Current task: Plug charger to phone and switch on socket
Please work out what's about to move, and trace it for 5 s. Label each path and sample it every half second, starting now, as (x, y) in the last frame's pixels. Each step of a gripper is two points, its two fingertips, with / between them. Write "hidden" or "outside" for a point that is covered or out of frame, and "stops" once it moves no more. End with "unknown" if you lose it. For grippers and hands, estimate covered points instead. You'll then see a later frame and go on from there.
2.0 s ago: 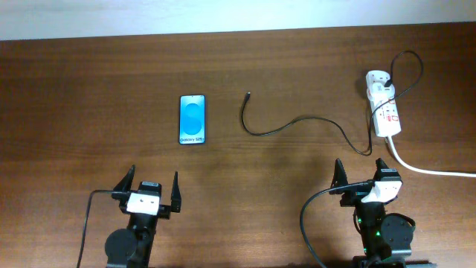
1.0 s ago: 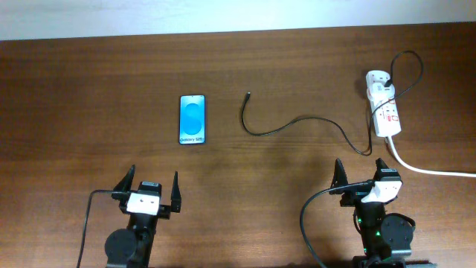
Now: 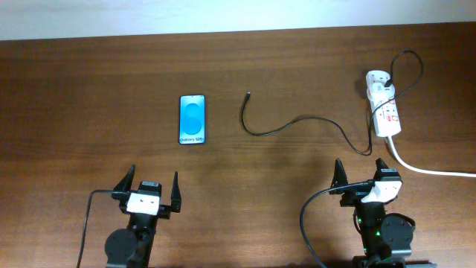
robot's left gripper: (134, 168)/(174, 173) (134, 168)/(174, 173) (134, 168)/(174, 173) (131, 168)/(172, 172) (129, 166)/(170, 169) (115, 137)/(161, 142) (157, 75)/(193, 86) (157, 58)/(194, 65) (166, 87)/(198, 89) (178, 108)/(210, 109) (176, 120)/(207, 121)

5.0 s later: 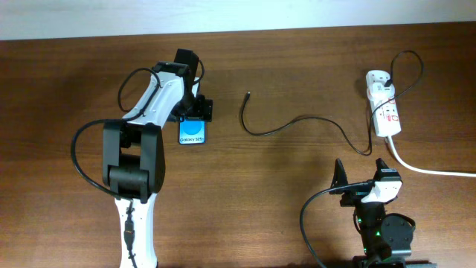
blue-screen smartphone: (192, 119) (191, 115) (193, 100) (201, 90) (210, 88) (214, 89) (215, 89) (208, 93) (201, 95) stops
robot's left gripper: (176, 120)/(207, 121) (181, 116)/(205, 116) (180, 92)/(205, 91) (203, 93)/(220, 73) (206, 102)/(215, 76) (214, 101)/(222, 74) (214, 101)/(222, 74) (198, 107)/(209, 82) (191, 108)/(202, 84) stops
robot's right gripper: (339, 160)/(377, 160) (339, 160)/(377, 160) (339, 160)/(377, 160) (339, 160)/(377, 160) (339, 160)/(377, 160) (339, 160)/(377, 160) (339, 160)/(377, 160) (329, 164)/(365, 160) (317, 155)/(350, 150) (304, 153)/(328, 152) (304, 123)/(327, 135)

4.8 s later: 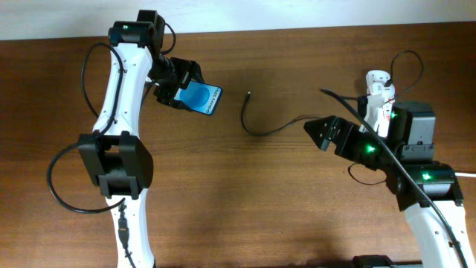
blue-screen smartphone: (197, 96) (202, 98) (202, 98) (206, 98) (209, 99) (213, 99) (208, 100) (203, 100) (204, 100) (210, 102) (229, 85)
robot's left gripper: (191, 108)/(202, 84) (197, 110)/(207, 85) (198, 110)/(208, 85) (198, 110)/(208, 85) (205, 110)/(217, 85) (208, 111)/(220, 86) (209, 111)/(220, 86) (198, 112)/(210, 89) (203, 112)/(214, 88) (204, 112)/(215, 88) (208, 94)/(219, 76)
robot's right gripper: (306, 127)/(330, 138) (303, 123)/(326, 135) (303, 123)/(326, 135) (302, 121)/(324, 134) (302, 120)/(324, 132) (303, 118)/(324, 133) (239, 86)/(260, 99) (214, 97)/(238, 106) (209, 96)/(218, 100) (208, 103)/(210, 103) (239, 97)/(239, 97)

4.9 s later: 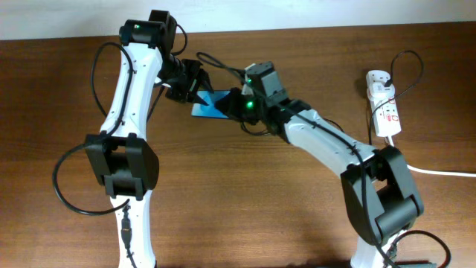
blue-screen smartphone: (216, 104) (265, 31) (241, 38) (230, 36) (219, 32) (168, 48) (164, 52) (164, 53) (159, 49) (149, 41) (139, 34)
robot's left gripper: (207, 103)/(212, 92) (232, 49)/(239, 30) (232, 38)/(236, 23) (234, 34)/(237, 25) (235, 27)/(236, 26) (162, 42)/(162, 42) (162, 46)/(163, 45) (162, 46)/(163, 46) (164, 46)/(164, 45) (176, 31)/(176, 30) (133, 26)/(133, 26)
robot's right gripper: (218, 105)/(219, 105) (274, 28)/(274, 28) (238, 42)/(238, 42) (236, 42)/(236, 42) (228, 43)/(229, 55) (237, 112)/(260, 117) (241, 96)/(252, 100) (246, 101)/(249, 102) (228, 94)/(229, 94) (198, 90)/(198, 90) (243, 123)/(244, 123)

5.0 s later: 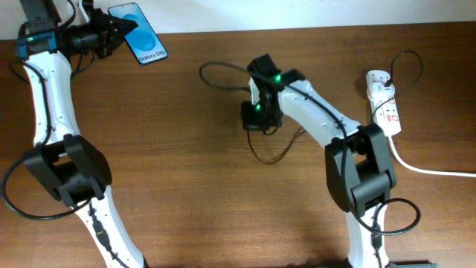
blue-screen smartphone: (138, 33) (144, 35) (144, 35) (147, 34) (196, 40) (220, 44) (220, 44) (220, 44) (221, 44) stops
black charger cable: (334, 127) (332, 130) (332, 130) (334, 124) (325, 125) (321, 123) stops
robot's left gripper: (135, 26)/(135, 26) (142, 27)/(142, 26) (142, 27)/(142, 26) (146, 25)/(146, 25) (216, 32)/(216, 32) (221, 33)/(221, 33) (221, 33)/(221, 33) (221, 33)/(221, 33) (224, 34)/(224, 34) stops
robot's right gripper: (246, 126)/(247, 126) (243, 137)/(249, 138) (233, 141)/(243, 143) (246, 110)/(246, 110) (219, 114)/(219, 114) (220, 102)/(220, 102) (222, 99)/(222, 99) (222, 101)/(222, 101) (221, 100)/(221, 100) (223, 100)/(223, 100) (227, 97)/(227, 97)

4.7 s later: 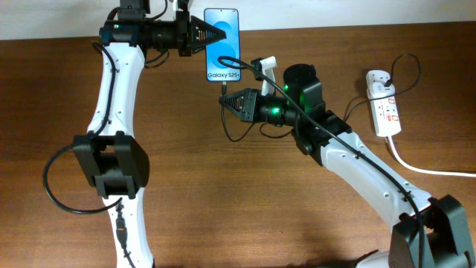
blue-screen smartphone: (222, 45) (226, 45) (227, 48) (225, 103) (222, 116) stops
black charger cable: (323, 121) (324, 121) (324, 121) (321, 131) stops
robot's left gripper: (224, 34)/(224, 34) (228, 35)/(228, 35) (228, 38)/(228, 38) (219, 99)/(219, 99) (217, 112)/(231, 106) (187, 103)/(203, 99) (141, 38)/(168, 34) (134, 40)/(173, 34) stops
robot's right gripper: (223, 100)/(223, 100) (228, 97)/(228, 97) (229, 102)/(240, 103) (250, 126)/(266, 129) (251, 126)/(268, 129) (252, 127)/(269, 130) (310, 120)/(333, 122) (313, 111)/(348, 114) (321, 113)/(358, 118) (366, 118)/(410, 122) (348, 155)/(386, 157)

